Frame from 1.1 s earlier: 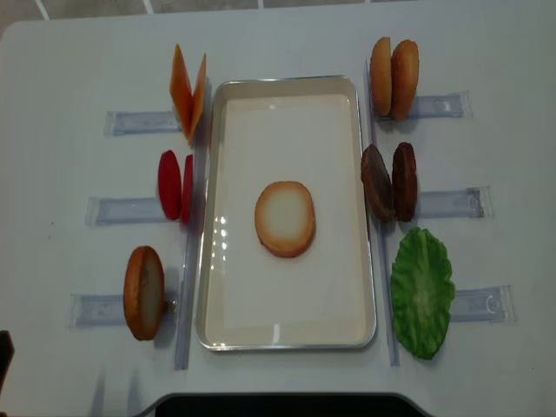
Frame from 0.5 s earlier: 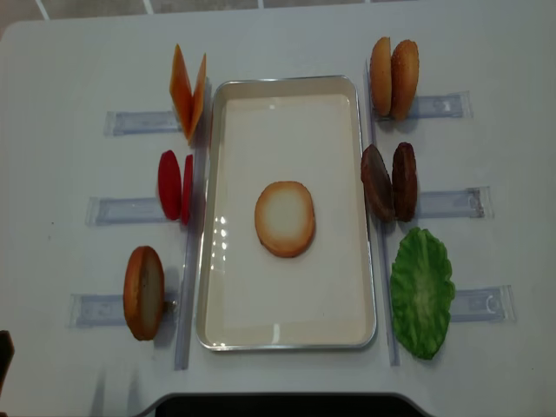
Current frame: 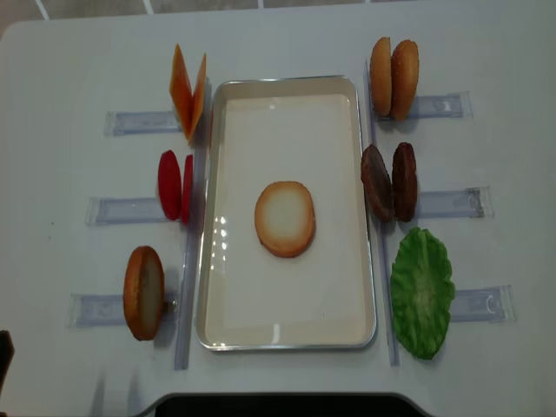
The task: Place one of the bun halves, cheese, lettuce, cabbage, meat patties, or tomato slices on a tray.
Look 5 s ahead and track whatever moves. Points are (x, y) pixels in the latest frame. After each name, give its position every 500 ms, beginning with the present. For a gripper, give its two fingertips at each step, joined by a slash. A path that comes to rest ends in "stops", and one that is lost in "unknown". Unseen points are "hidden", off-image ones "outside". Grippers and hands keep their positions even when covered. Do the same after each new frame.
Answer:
green lettuce leaf: (423, 293) (423, 293) (423, 293) (423, 293) (419, 264) (412, 219) (290, 183) (253, 212) stops
right black gripper: outside outside (476, 249)/(471, 236) (435, 261)/(425, 247) (420, 238)/(410, 226) (419, 191)/(411, 183) (306, 160)/(298, 151) (255, 197)/(249, 189) (254, 197)/(248, 188) (257, 189)/(251, 181) (260, 191)/(253, 183)

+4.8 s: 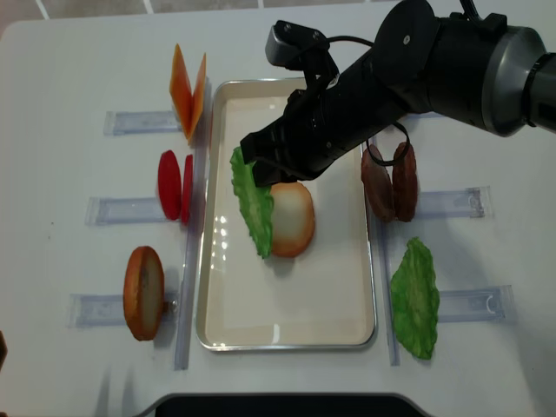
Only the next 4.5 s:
green lettuce leaf: (253, 202) (254, 217) (263, 209) (270, 213) (275, 222) stops
right black gripper: (259, 185)/(253, 177) (261, 199)/(254, 191) (271, 190)/(265, 182) (287, 181)/(281, 171) (346, 125)/(339, 111) (491, 93)/(486, 80) outside outside outside outside

